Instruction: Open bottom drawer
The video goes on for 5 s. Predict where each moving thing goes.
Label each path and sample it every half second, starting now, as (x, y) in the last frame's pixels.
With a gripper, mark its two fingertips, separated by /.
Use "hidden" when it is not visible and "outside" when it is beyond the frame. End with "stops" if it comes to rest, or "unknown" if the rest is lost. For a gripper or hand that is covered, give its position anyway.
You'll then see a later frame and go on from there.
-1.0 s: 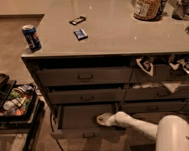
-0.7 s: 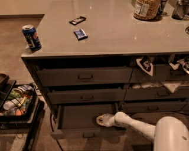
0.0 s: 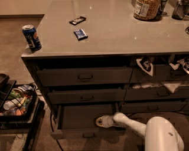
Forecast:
dark gray drawer: (88, 122) (88, 122) (88, 122) (88, 125) (88, 128) stops
white gripper with yellow fingers: (96, 121)/(97, 123) (96, 122)/(97, 124) (97, 123)/(97, 126) (95, 129)/(96, 131) (93, 133)/(94, 135) (94, 134)/(95, 136) (94, 136)/(95, 138) (95, 132)/(96, 135) (96, 129)/(97, 131) (97, 125)/(98, 128) (102, 124)/(102, 126)

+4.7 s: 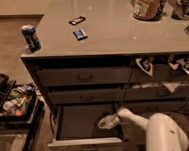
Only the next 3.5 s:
white gripper with yellow fingers: (98, 124)/(99, 127) (103, 123)/(104, 126) (106, 123)/(107, 126) (109, 124)/(109, 126) (112, 125)/(112, 127) (114, 126)/(114, 128) stops

